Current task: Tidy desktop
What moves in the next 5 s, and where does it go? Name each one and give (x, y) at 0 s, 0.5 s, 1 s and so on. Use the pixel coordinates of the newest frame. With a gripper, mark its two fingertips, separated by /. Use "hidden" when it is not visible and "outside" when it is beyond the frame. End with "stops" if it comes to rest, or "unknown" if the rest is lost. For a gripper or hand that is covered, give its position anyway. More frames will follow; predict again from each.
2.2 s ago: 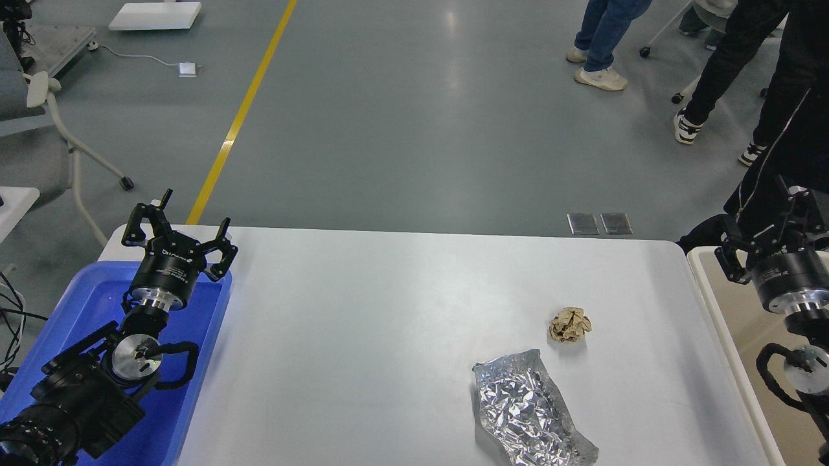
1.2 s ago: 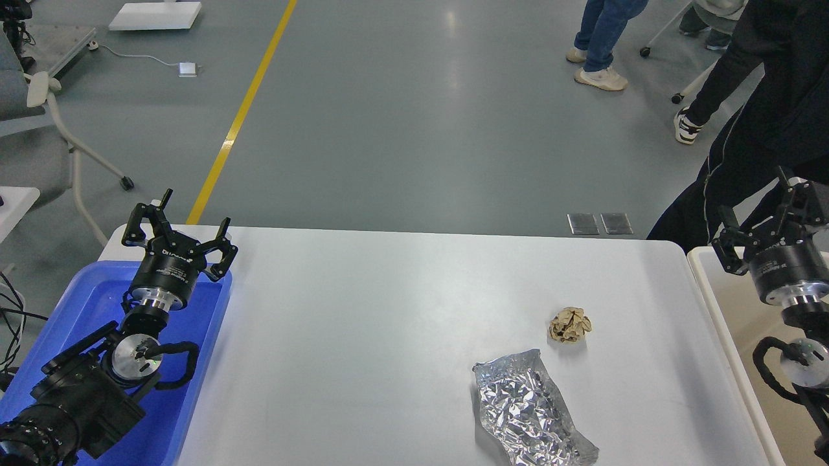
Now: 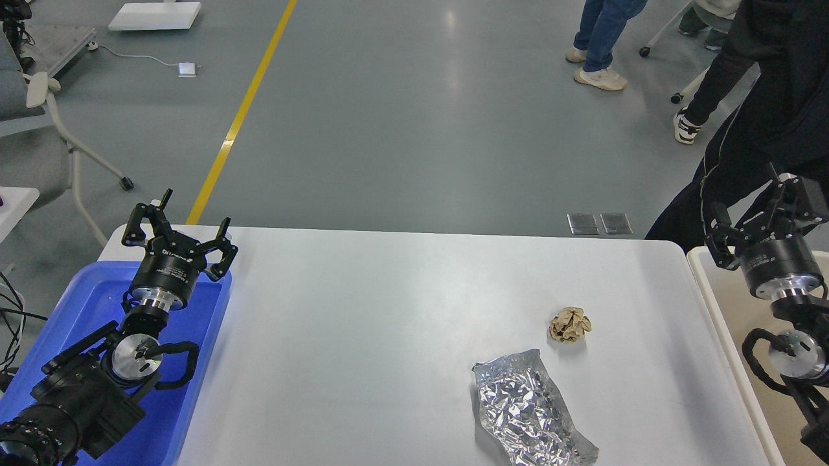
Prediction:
robot's right gripper: (787, 163)/(732, 198) (702, 172)/(686, 215) (665, 180)/(679, 214) (607, 255)/(639, 253) (583, 355)/(613, 340) (557, 392)/(586, 376) (531, 401)/(560, 384) (536, 405)/(565, 388) (539, 406)/(560, 394) (540, 399)/(540, 399) (544, 395)/(544, 395)

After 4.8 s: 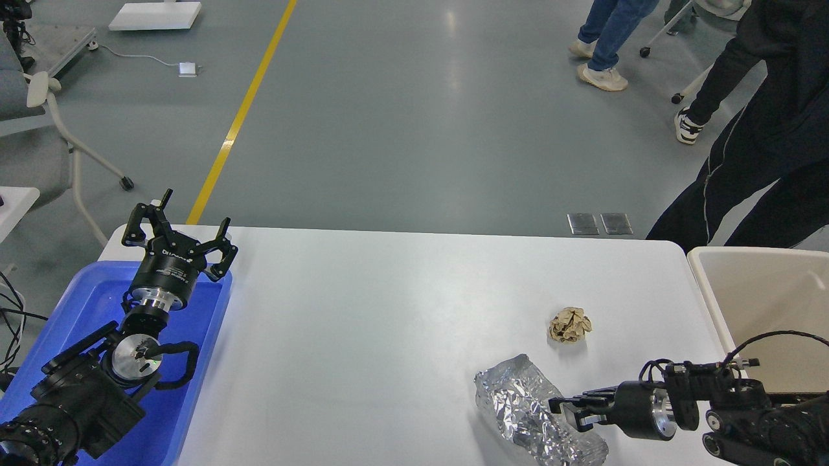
crinkled silver foil bag: (538, 417) (545, 391) (587, 287) (649, 172) (757, 147) (828, 185) hidden (819, 340) (813, 343) hidden hidden
robot's right gripper: (543, 397)/(543, 397) (548, 370)/(548, 370) (596, 262)/(596, 262) (657, 163)/(657, 163) (786, 138)/(786, 138) outside outside outside outside outside outside

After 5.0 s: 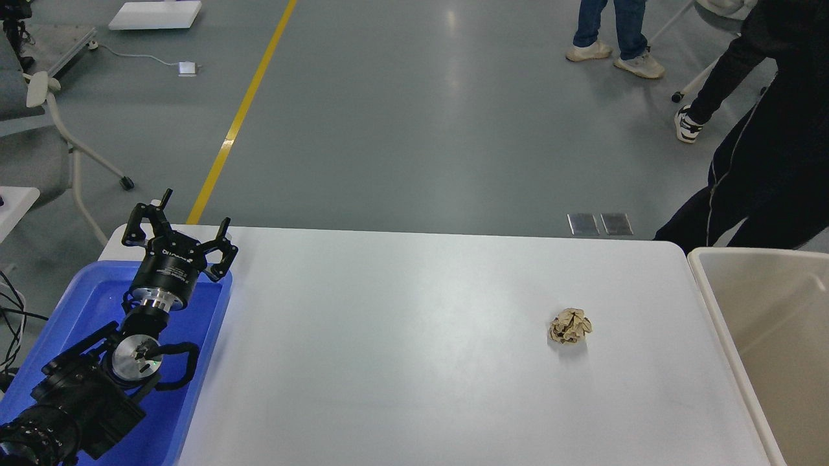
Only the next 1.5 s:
robot's right gripper: outside outside outside outside/(803, 76)

